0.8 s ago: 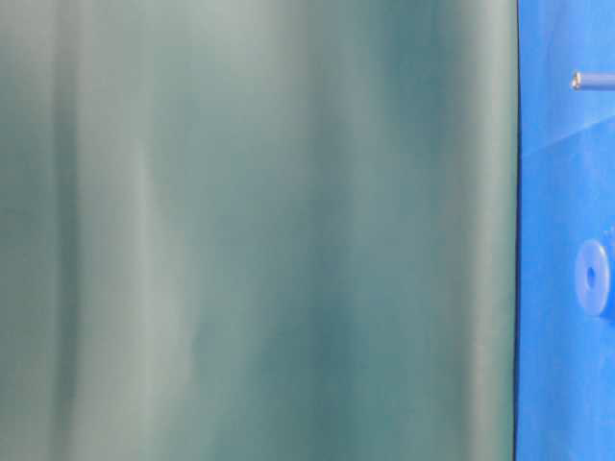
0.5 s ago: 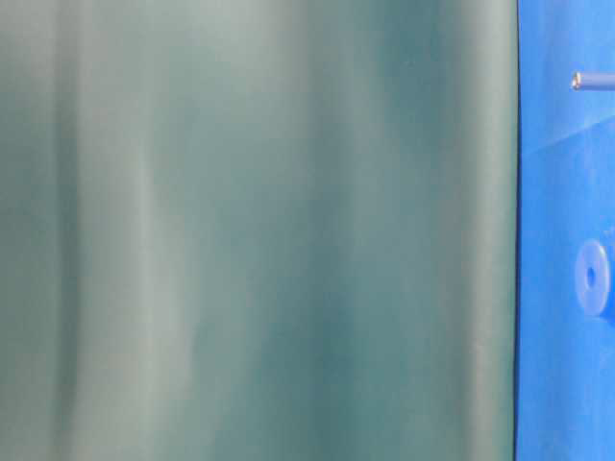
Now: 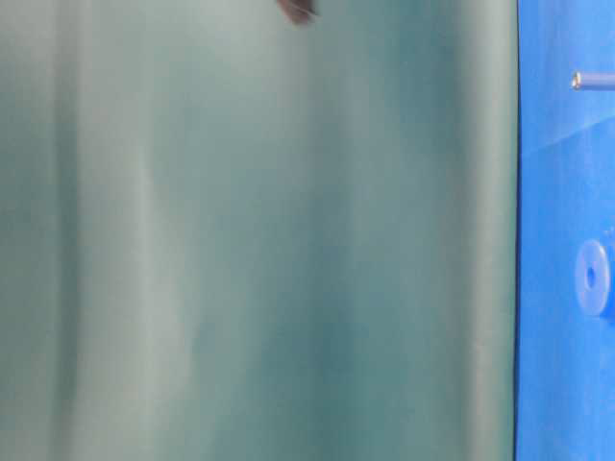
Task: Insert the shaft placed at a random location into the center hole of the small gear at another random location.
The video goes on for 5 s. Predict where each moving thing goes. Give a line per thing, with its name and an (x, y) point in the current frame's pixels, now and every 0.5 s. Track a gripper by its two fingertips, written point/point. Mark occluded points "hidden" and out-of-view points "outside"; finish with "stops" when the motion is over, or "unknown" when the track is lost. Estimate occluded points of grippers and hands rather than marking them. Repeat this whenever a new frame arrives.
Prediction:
light blue metal shaft: (612, 82) (612, 82) (612, 82) (612, 82) (594, 81) (519, 80) (515, 165) (513, 253) (523, 280) (563, 279) (606, 278)
black robot gripper: (307, 18)/(299, 21) (501, 75)/(469, 79) (554, 85)/(525, 87) (593, 92)/(570, 92) (568, 91)/(558, 92) (491, 90)/(483, 91) (488, 176)/(482, 175) (486, 266)/(482, 263) (495, 293)/(491, 289) (535, 293)/(531, 289) (580, 292)/(575, 288)

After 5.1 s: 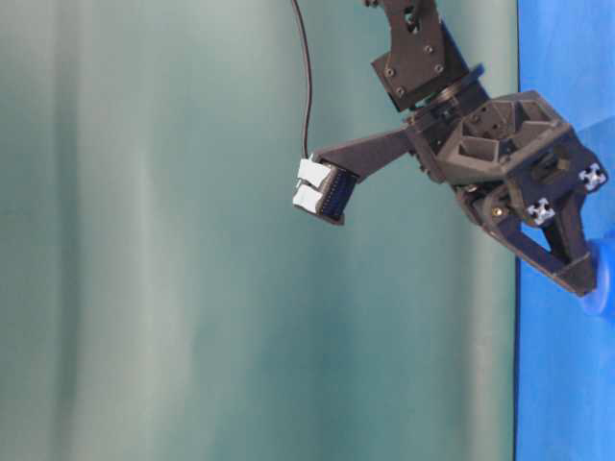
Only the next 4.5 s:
black robot gripper: (586, 292)/(581, 288) (593, 299)/(582, 286) (598, 306)/(580, 284) (473, 300)/(465, 285) (458, 266)/(451, 257) (453, 200)/(438, 199) (449, 134)/(425, 140) (448, 123)/(423, 131) stops

